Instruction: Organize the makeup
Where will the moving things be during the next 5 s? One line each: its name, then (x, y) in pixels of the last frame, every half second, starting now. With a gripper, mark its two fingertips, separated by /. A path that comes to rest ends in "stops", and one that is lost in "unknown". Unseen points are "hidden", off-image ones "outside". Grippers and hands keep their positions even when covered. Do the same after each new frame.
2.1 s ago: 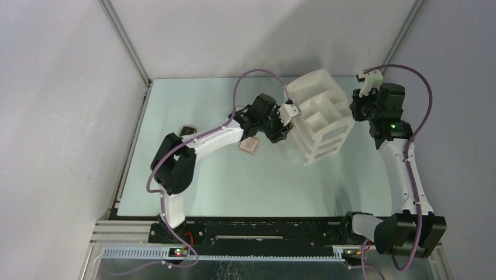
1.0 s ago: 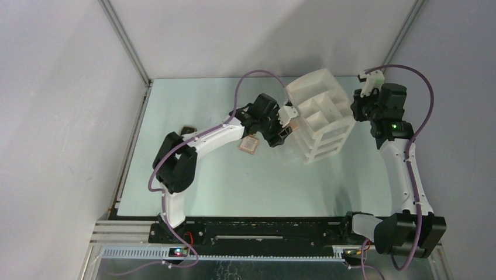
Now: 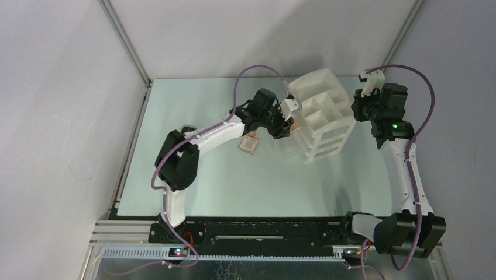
robot's left gripper: (284, 126)/(289, 134) (286, 127)/(290, 135) (285, 128)/(287, 138) (284, 133)/(279, 143) (285, 131)/(278, 139) (295, 128)/(282, 141) (285, 123)/(274, 140) (254, 122)/(254, 146) (237, 131)/(248, 149) (235, 139)/(250, 152) (236, 145)/(252, 155)

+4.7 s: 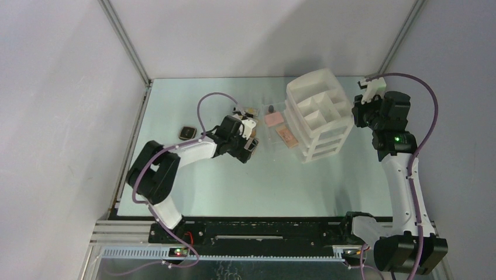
square peach compact with label: (249, 145) (250, 144) (250, 143) (247, 142) (255, 138) hidden (285, 135) stops
robot's left gripper: (234, 146)/(249, 157) (238, 144)/(254, 153) (242, 142)/(253, 149) (234, 142)/(245, 152) (244, 133)/(253, 146) (271, 125)/(279, 137) (276, 131)/(283, 141) (279, 128)/(290, 144) (251, 121)/(264, 140) (184, 125)/(203, 133) (178, 128)/(197, 134)

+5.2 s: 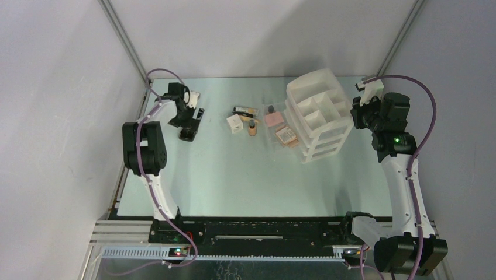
black square compact: (188, 133) (210, 130) (233, 127) (256, 124) (276, 119) (277, 119) (276, 118) (276, 118) (276, 118) hidden hidden
robot's left gripper: (179, 127)/(196, 132) (181, 133)/(193, 137) (190, 118)/(203, 124) (250, 116)/(259, 128) (272, 114)/(281, 124) (270, 115)/(280, 124) (268, 108)/(282, 122) (256, 123)/(266, 141) (256, 131)/(263, 148) (260, 129)/(267, 146) (268, 121)/(275, 138)

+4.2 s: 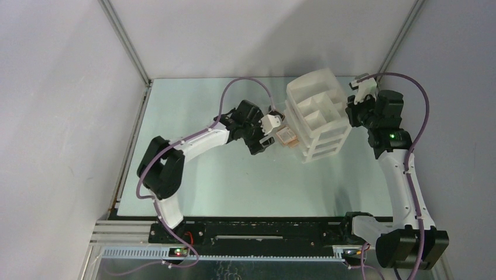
clear plastic drawer: (284, 131) (289, 130) (294, 129) (300, 128) hidden hidden hidden hidden hidden hidden hidden
robot's left gripper: (257, 133)/(264, 150) (264, 124)/(271, 140) (272, 120)/(280, 137) (279, 117)/(289, 132) (285, 120)/(296, 135) (278, 129)/(289, 144) (284, 137)/(296, 147) (284, 142)/(297, 147) stops
robot's right gripper: (346, 109)/(349, 108) (346, 109)/(348, 108) (346, 109)/(348, 108) (346, 109)/(348, 108) (346, 108)/(347, 108) (348, 107)/(348, 107) (354, 111)/(354, 111) (344, 110)/(352, 107) (348, 104)/(360, 100) (345, 104)/(361, 99) (351, 106)/(353, 105)

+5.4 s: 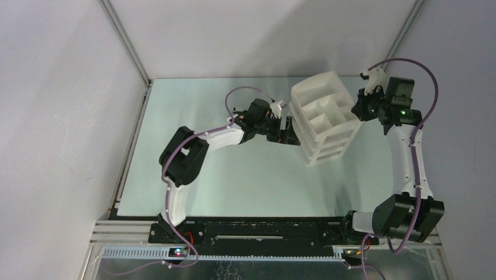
robot's left gripper: (287, 141)/(300, 143) (292, 143)/(303, 142) (294, 146)/(303, 145) (290, 151)/(299, 149) (294, 150)/(300, 147) (297, 149)/(302, 144) (297, 149)/(301, 145) (296, 151)/(299, 147) (292, 152)/(295, 149) (291, 151)/(293, 149) (285, 151)/(289, 155)

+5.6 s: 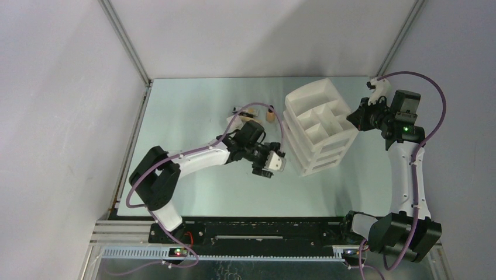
robot's left gripper: (279, 157)/(273, 174) (290, 149)/(279, 163) (292, 150)/(279, 162) (285, 155)/(273, 164) (279, 162)/(267, 171) (279, 159)/(267, 174) (257, 117)/(263, 139) (232, 83)/(248, 97) (236, 92)/(247, 106) (240, 95)/(246, 111) (240, 97)/(244, 113)
robot's right gripper: (351, 117)/(351, 117) (351, 117)/(351, 117) (351, 117)/(351, 117) (353, 117)/(353, 117) (354, 117)/(354, 117) (356, 116)/(356, 116) (353, 117)/(366, 112) (347, 119)/(363, 113) (347, 122)/(362, 116) stops

